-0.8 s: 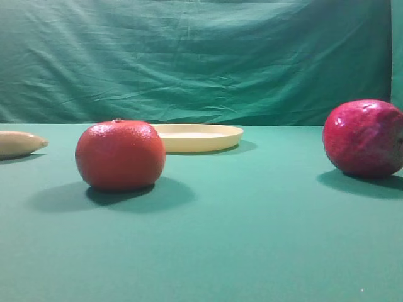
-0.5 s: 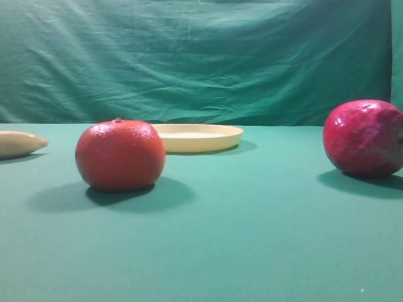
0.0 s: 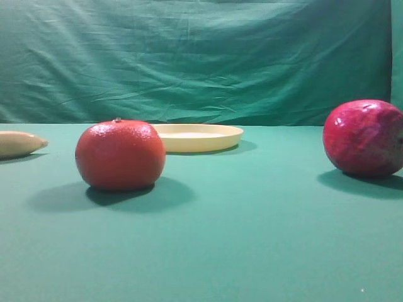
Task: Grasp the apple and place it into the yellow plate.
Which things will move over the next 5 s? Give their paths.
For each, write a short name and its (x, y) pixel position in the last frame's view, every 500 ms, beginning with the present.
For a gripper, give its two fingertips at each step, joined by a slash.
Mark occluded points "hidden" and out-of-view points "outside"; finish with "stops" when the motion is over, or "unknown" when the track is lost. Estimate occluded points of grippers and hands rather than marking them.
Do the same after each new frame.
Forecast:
red apple: (365, 138) (365, 138) (365, 138) (365, 138) (365, 138) (365, 138) (365, 138) (365, 136) (365, 134) (312, 58) (213, 72)
black robot gripper: outside outside outside outside outside outside outside outside (328, 152)/(398, 138) (279, 70)/(341, 62) (187, 81)/(237, 77)

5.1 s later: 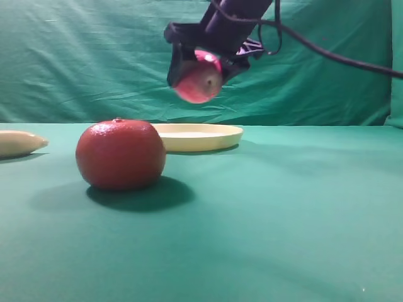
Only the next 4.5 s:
red apple: (197, 77) (188, 105) (184, 116) (157, 117) stops
black robot gripper: (172, 86)/(220, 82) (169, 68)/(214, 65) outside outside outside outside outside outside outside outside

